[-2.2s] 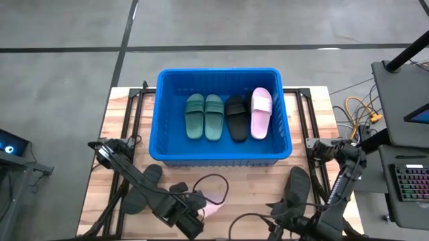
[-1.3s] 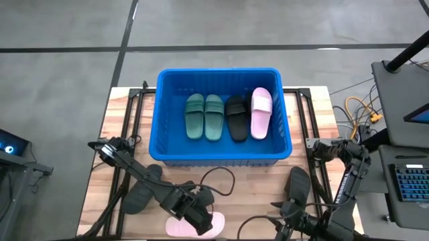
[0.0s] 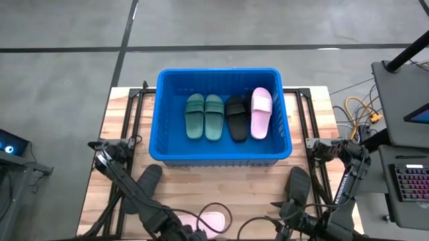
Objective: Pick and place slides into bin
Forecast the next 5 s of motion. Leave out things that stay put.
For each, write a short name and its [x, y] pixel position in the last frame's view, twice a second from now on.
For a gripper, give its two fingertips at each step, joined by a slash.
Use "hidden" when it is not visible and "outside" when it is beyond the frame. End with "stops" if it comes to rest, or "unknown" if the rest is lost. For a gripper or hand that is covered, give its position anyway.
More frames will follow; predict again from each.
robot's left gripper: outside outside outside [200, 240]/[200, 240] [199, 239]/[199, 239] [199, 237]/[199, 237] [192, 235]/outside [191, 226]/[195, 239] [194, 226]/[198, 238] [194, 225]/[198, 238] [192, 223]/[195, 235]

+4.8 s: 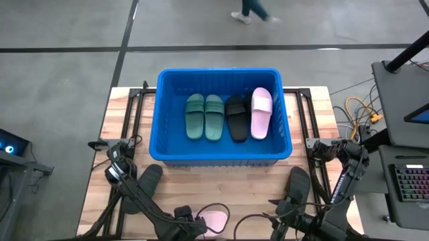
pink slide: [198, 224] [198, 224] [199, 224] [199, 224] [197, 219] [201, 212] [216, 195] [228, 152] [239, 108] [238, 92] [236, 85]
robot's left gripper: [192, 224]/[195, 236] [193, 222]/[195, 234] [195, 219]/[195, 228] [195, 224]/[195, 225] [195, 224]/[195, 225] [193, 219]/[193, 220] [210, 208]/[210, 208] [229, 150]/[229, 150] [230, 112]/[230, 112] [230, 91]/[230, 91] [227, 83]/[227, 83]
robot's right gripper: [263, 212]/[268, 201] [263, 212]/[268, 201] [262, 211]/[267, 201] [262, 212]/[267, 202] [262, 211]/[267, 200] [268, 211]/[272, 199] [271, 209]/[274, 196] [269, 204]/[273, 191] [263, 194]/[267, 181] [254, 152]/[262, 141] [252, 130]/[261, 122]

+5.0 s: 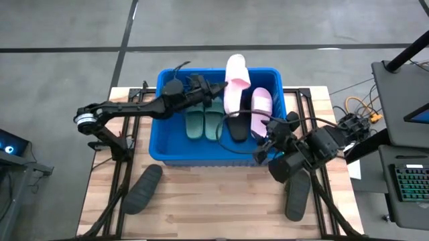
pink slide: [236, 85] [239, 95] [243, 105] [247, 106] [247, 106] [245, 108] [243, 107] [241, 108] stops
robot's left gripper: [227, 83]/[227, 83] [228, 91]/[228, 91] [236, 101]/[236, 101] [241, 102]/[241, 102] [240, 103]/[240, 103] [238, 105]/[238, 105] [234, 104]/[234, 104] [231, 105]/[231, 105] [231, 105]/[231, 105] [242, 97]/[242, 97] [232, 115]/[232, 115]

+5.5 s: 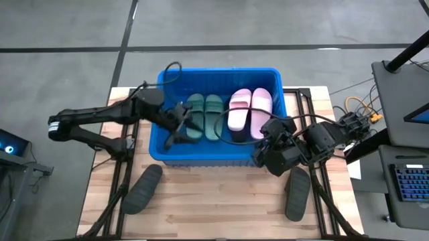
robot's left gripper: [204, 133]/[200, 142] [188, 164]/[182, 175] [200, 204]/[194, 217] [203, 219]/[196, 234] [183, 223]/[176, 237] [158, 215]/[152, 228] [149, 215]/[146, 227] [145, 225]/[143, 233] [140, 217]/[139, 224] stops
robot's right gripper: [252, 140]/[259, 132] [259, 164]/[265, 154] [283, 202]/[288, 191] [302, 228]/[307, 217] outside/[292, 233] outside/[287, 232] [269, 234]/[276, 225] [264, 230]/[270, 219] [259, 226]/[264, 215] stops

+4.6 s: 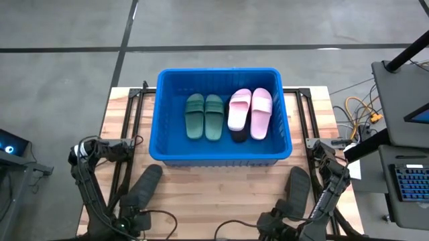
black slide: [142, 189] [142, 189] [142, 189] [141, 189] [140, 188] [141, 187] [139, 186] [139, 190] [136, 212] [141, 227] [161, 204]
robot's left gripper: [139, 217]/[139, 224] [139, 210]/[140, 222] [141, 211]/[141, 226] [137, 204]/[138, 219] [137, 197]/[142, 210] [139, 195]/[145, 208] [136, 193]/[141, 203] [136, 200]/[137, 202] [129, 216]/[130, 218] [125, 224]/[124, 226] [127, 208]/[126, 210]
robot's right gripper: [257, 225]/[262, 214] [256, 225]/[262, 215] [255, 227]/[261, 216] [255, 227]/[261, 216] [255, 227]/[261, 216] [255, 227]/[260, 216] [254, 228]/[259, 217] [254, 228]/[259, 217] [254, 228]/[259, 217] [254, 229]/[258, 218] [249, 230]/[255, 219]

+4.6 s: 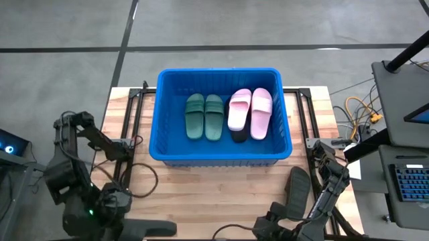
black slide: [142, 230] [166, 197] [190, 165] [214, 127] [203, 94] [208, 102] [205, 98] stops
robot's left gripper: [123, 226]/[123, 228] [132, 198]/[131, 200] [163, 162]/[162, 164] [191, 119]/[191, 120] [186, 90]/[185, 92] [192, 96]/[192, 97] [186, 92]/[186, 93] [183, 91]/[183, 92] [183, 91]/[183, 93] [181, 80]/[181, 87] [168, 45]/[172, 53]
robot's right gripper: [253, 230]/[258, 219] [248, 229]/[254, 218] [236, 227]/[243, 218] [234, 199]/[240, 188] [230, 124]/[237, 115] [224, 109]/[229, 100] [215, 101]/[219, 91] [215, 100]/[217, 90] [215, 99]/[217, 93] [219, 98]/[219, 97] [223, 105]/[224, 103]

